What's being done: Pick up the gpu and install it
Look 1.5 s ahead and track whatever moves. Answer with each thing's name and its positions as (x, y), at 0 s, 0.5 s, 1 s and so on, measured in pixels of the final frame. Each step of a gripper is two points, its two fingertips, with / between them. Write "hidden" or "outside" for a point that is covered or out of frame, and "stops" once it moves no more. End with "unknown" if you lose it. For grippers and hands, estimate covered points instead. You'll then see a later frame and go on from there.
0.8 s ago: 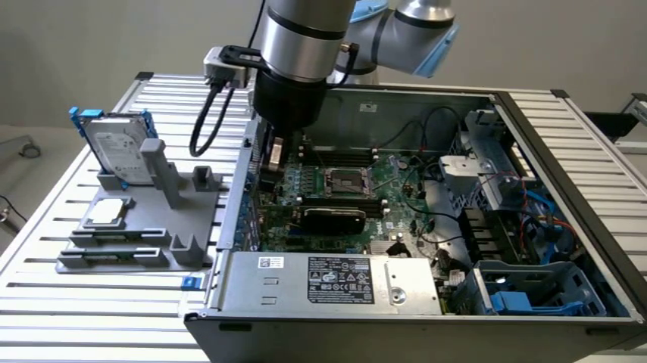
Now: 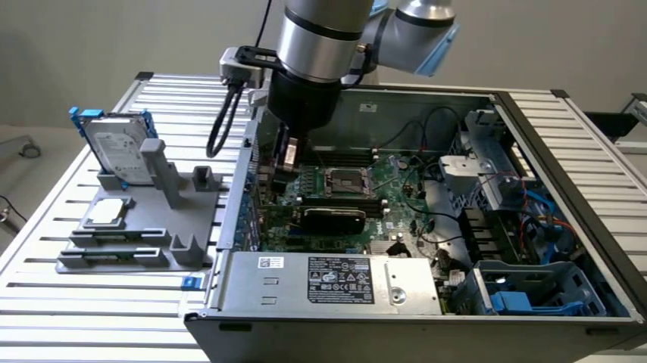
gripper: (278, 188)/(278, 189) (283, 188)/(283, 188) (288, 188)/(288, 188) (292, 188)/(292, 188)

